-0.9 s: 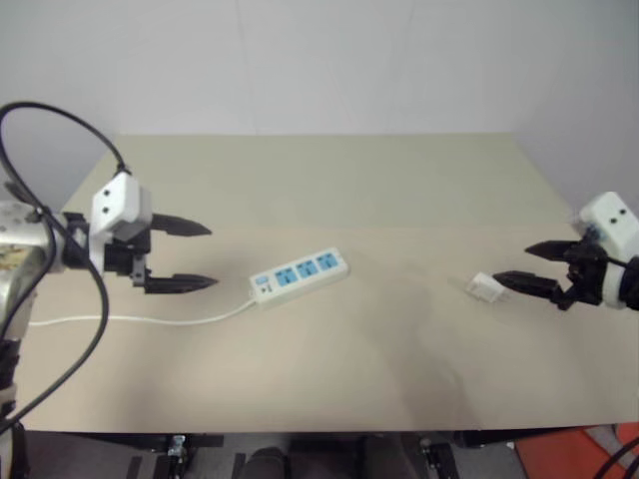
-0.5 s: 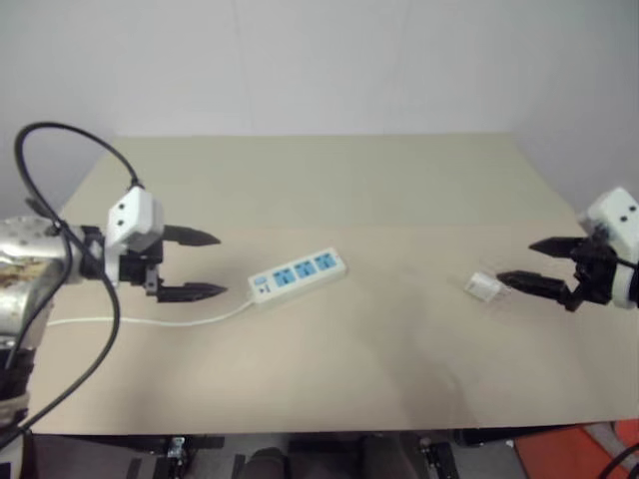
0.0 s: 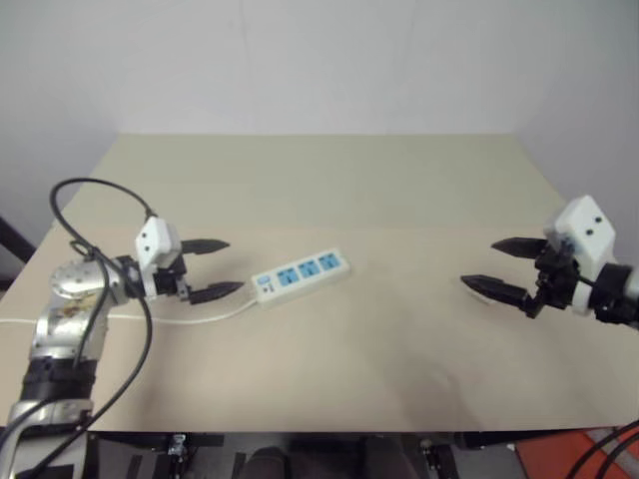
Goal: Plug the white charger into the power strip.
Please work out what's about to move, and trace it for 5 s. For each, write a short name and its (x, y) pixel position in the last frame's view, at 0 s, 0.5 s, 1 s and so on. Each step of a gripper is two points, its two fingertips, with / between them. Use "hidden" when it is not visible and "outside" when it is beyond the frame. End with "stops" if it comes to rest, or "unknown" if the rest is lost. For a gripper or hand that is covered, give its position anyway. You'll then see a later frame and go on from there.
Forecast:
white power strip with blue sockets: (299, 276) (299, 276) (299, 276) (299, 276) (301, 276) (321, 287) (348, 307) (360, 320) (360, 324) (357, 327) (353, 327)
left gripper: (230, 244)/(245, 283) (276, 251)/(289, 285) (272, 266)/(285, 299) (272, 269)/(285, 299) (273, 271)/(286, 298) (287, 279)/(299, 310) (314, 291)/(319, 327) (325, 301)/(329, 339) (324, 306)/(329, 344) (321, 309)/(326, 348) (316, 310)/(323, 348)
right gripper: (490, 245)/(460, 278) (469, 244)/(439, 277) (473, 246)/(443, 280) (477, 244)/(448, 278) (481, 239)/(451, 273) (483, 243)/(458, 270) (479, 259)/(468, 273) (476, 271)/(472, 281) (473, 282)/(468, 292) (473, 282)/(462, 299) (471, 282)/(461, 294)

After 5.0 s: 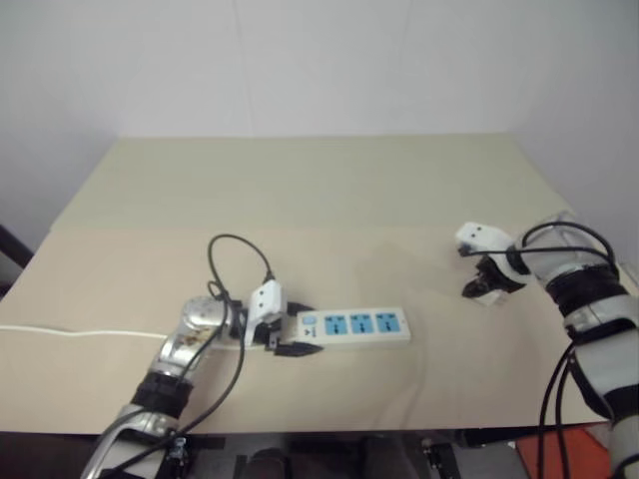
white power strip with blue sockets: (353, 327) (353, 327) (348, 327) (343, 328) (341, 330) (340, 332) (333, 333) (333, 333) (333, 332) (333, 326) (335, 325)
white USB charger: (486, 290) (372, 237) (327, 287) (312, 302) (316, 308) (326, 314) (316, 319) (315, 319) (314, 317) (314, 309) (319, 308)
left gripper: (316, 310)/(323, 348) (316, 309)/(323, 346) (312, 309)/(318, 348) (307, 310)/(314, 349) (305, 313)/(312, 352) (304, 315)/(311, 354) (297, 317)/(304, 355) (296, 317)/(303, 356) (294, 313)/(300, 353) (287, 297)/(288, 340) (243, 283)/(243, 331)
right gripper: (471, 282)/(461, 294) (363, 223)/(352, 236) (319, 271)/(310, 286) (304, 287)/(295, 302) (308, 294)/(300, 310) (318, 298)/(311, 319) (308, 303)/(303, 324) (309, 304)/(305, 328) (317, 300)/(315, 335) (335, 288)/(328, 319) (409, 278)/(400, 309)

